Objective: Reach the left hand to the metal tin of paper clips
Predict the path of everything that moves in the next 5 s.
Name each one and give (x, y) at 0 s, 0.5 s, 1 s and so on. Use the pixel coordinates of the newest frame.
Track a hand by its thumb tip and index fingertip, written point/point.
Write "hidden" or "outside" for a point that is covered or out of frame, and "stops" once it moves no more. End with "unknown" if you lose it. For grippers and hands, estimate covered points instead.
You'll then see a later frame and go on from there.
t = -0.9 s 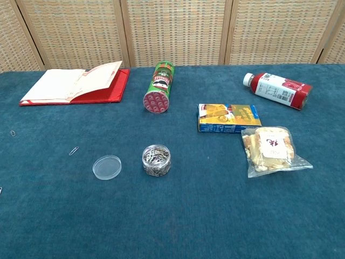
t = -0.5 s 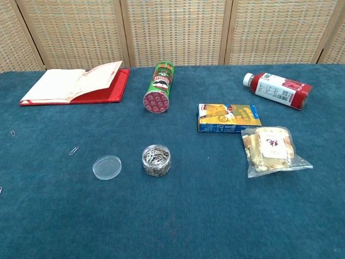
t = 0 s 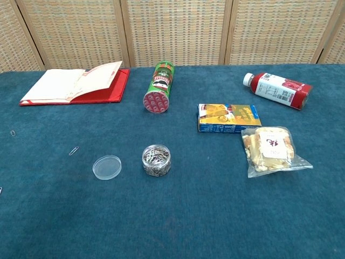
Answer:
small metal paper clip: (1, 190) (1, 190) (1, 190) (1, 191) (1, 191) (1, 192) (1, 191) hidden (13, 158) (53, 131) (121, 123)
five-fingered robot hand: outside (0, 193)/(8, 182) (0, 196)/(5, 185) (0, 198)/(6, 188) (0, 199)/(8, 189) (0, 198)/(8, 190) (0, 197)/(7, 190) (0, 196)/(2, 190) (12, 175)/(9, 170) (59, 134)/(55, 131) (127, 127)/(123, 123)

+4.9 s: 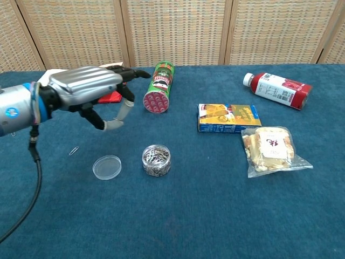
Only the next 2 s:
small metal paper clip: (117, 119) (136, 137) (144, 144) (152, 154) (154, 156)
five-fingered robot hand: (123, 123)/(120, 119) (142, 141)/(139, 137) (149, 148)/(146, 144) (146, 158)/(167, 130) (105, 114)/(131, 58)

